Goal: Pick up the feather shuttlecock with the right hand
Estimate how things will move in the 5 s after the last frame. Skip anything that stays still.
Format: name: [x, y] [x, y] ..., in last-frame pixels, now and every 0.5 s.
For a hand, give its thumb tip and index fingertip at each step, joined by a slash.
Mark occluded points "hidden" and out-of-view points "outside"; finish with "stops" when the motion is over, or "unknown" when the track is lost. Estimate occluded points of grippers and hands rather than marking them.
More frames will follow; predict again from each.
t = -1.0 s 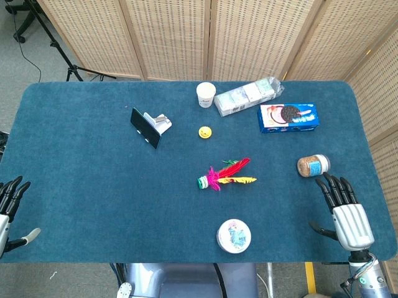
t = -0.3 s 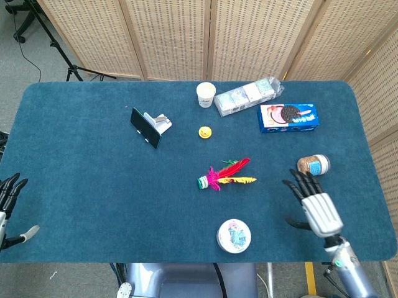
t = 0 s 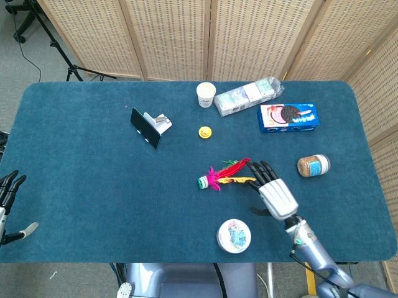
feather shuttlecock: [224, 175] [224, 175] [224, 175] [224, 175] [224, 175] [231, 176] [237, 176] [233, 180] [237, 189] stops
right hand: [251, 209]/[247, 181] [243, 196]/[234, 174] [248, 188]/[240, 171] [247, 183]/[241, 173] [244, 180]/[241, 173] [240, 175]/[235, 166] [237, 172]/[231, 164] [233, 177]/[228, 169] [232, 185]/[219, 172] [236, 192]/[214, 166] [241, 194]/[220, 161]

